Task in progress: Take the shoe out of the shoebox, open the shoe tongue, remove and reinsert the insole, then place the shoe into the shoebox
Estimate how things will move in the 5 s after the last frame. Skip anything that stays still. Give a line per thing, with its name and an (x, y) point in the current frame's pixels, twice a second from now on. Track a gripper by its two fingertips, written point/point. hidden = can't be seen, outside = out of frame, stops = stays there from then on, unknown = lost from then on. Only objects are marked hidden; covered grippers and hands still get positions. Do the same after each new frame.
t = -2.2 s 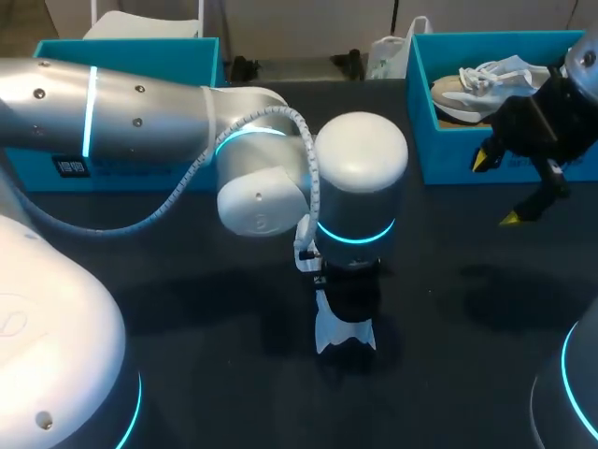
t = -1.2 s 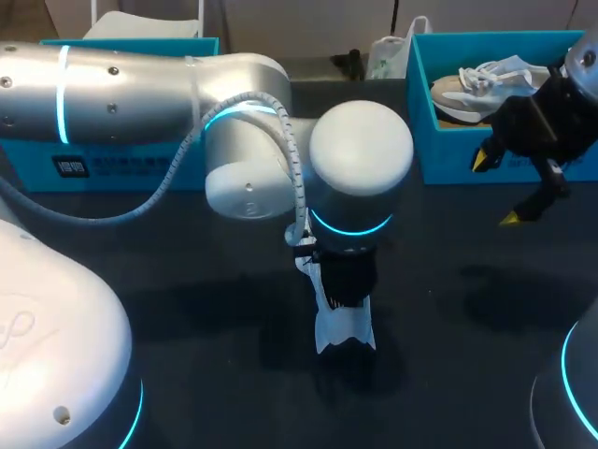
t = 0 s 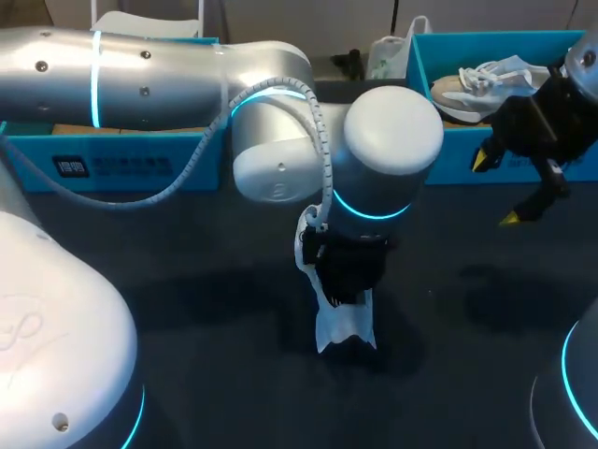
robot's left gripper: (365, 260)/(315, 263) (371, 230)/(320, 233) (358, 212)/(315, 215) (345, 220)/(320, 221) (344, 238)/(324, 241) (346, 248)/(327, 251) (341, 269)/(325, 272) (345, 246)/(331, 250) (339, 262)/(325, 268) (337, 241)/(298, 267) (342, 241)/(306, 279)

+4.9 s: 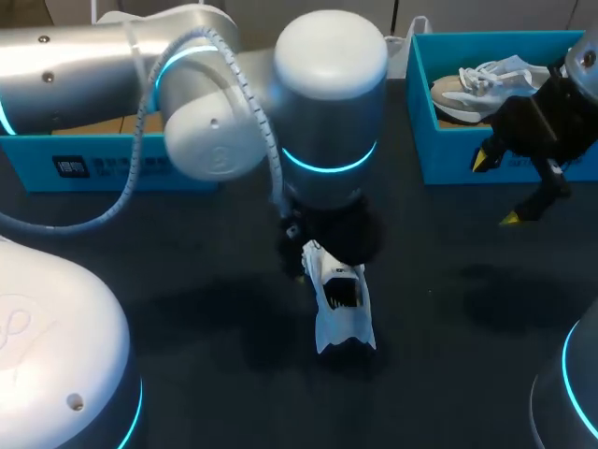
white sneaker with black logo: (335, 283) (335, 283) (335, 283) (335, 283) (335, 283) (335, 283) (334, 277) (334, 268) (331, 241) (329, 189) (323, 151)
robot's left gripper: (340, 242)/(300, 275) (346, 255)/(330, 301) (338, 253)/(349, 299) (337, 267)/(360, 310) (341, 291)/(352, 339) (348, 307)/(352, 355) (348, 322)/(351, 364) (351, 333)/(352, 345) (346, 304)/(348, 316) (343, 251)/(344, 263) (346, 232)/(347, 245)

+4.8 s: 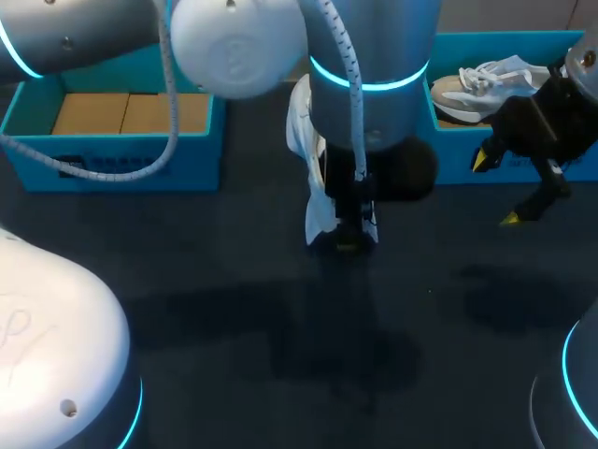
white sneaker with black logo: (332, 161) (310, 135) (281, 109) (222, 82) (143, 59) (92, 44) (83, 41) (73, 37) (59, 33) (59, 33) (73, 33)
robot's left gripper: (346, 233)/(347, 246) (344, 226)/(345, 239) (285, 169)/(284, 180) (213, 128)/(211, 137) (126, 94)/(122, 102) (46, 64)/(41, 71) (40, 63)/(35, 70) (40, 63)/(35, 70) (33, 60)/(27, 67) (20, 62)/(13, 68) (19, 61)/(9, 65)

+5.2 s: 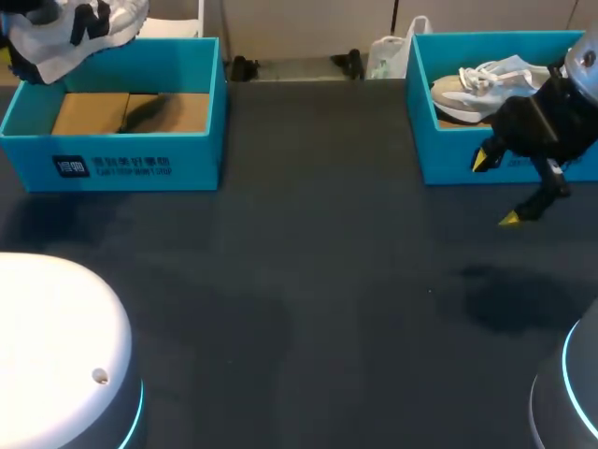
white sneaker with black logo: (78, 33) (88, 42) (96, 56) (105, 67) (113, 79) (120, 99) (124, 120) (125, 131) (125, 137) stops
robot's left gripper: (19, 57)/(8, 61) (9, 52)/outside (12, 56)/(0, 54) (23, 62)/(12, 60) (40, 78)/(29, 77) (43, 100)/(34, 99) (53, 121)/(43, 119) (59, 143)/(50, 141) (70, 136)/(34, 130) (65, 101)/(20, 99) (59, 79)/(8, 90)
robot's right gripper: (504, 223)/(480, 176) (504, 223)/(480, 176) (504, 223)/(480, 176) (504, 223)/(480, 176) (504, 223)/(480, 176) (504, 223)/(480, 176) (504, 223)/(480, 176) (504, 223)/(480, 176) (504, 223)/(480, 176) (504, 223)/(480, 176) (516, 212)/(501, 165)

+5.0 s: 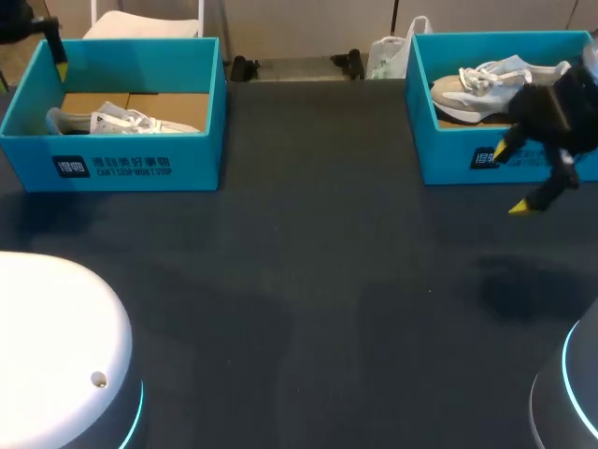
robot's right gripper: (516, 212)/(501, 165) (562, 163)/(570, 125) (577, 119)/(594, 89) (576, 118)/(593, 88) (577, 65)/outside (557, 31)/outside (556, 28)/outside (541, 51)/(586, 52) (548, 62)/(583, 62) (550, 73)/(587, 72) (548, 91)/(583, 88)

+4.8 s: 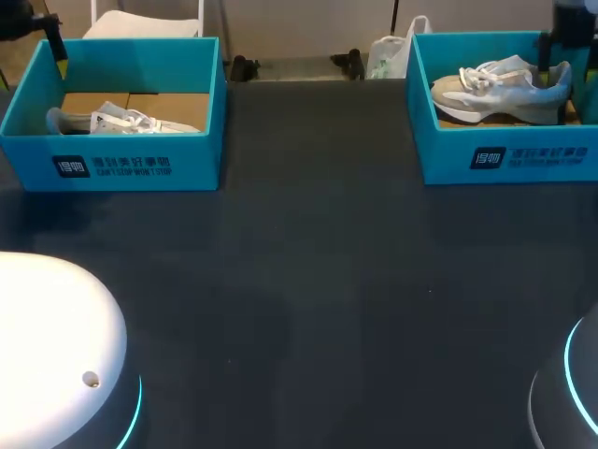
white and beige sneaker: (504, 93) (505, 92) (508, 78) (512, 62) (516, 45) (487, 35) (455, 47) (413, 81) (367, 131) (337, 165) (329, 174)
robot's right gripper: (549, 82)/(584, 80) (551, 99)/(580, 96) (562, 99)/(570, 98) (578, 80)/(587, 80) (583, 50)/(592, 49) (560, 36)/(569, 35) (536, 48)/(546, 46) (499, 83)/(509, 81) (463, 132)/(473, 130) (427, 170)/(438, 168) (427, 170)/(438, 169)

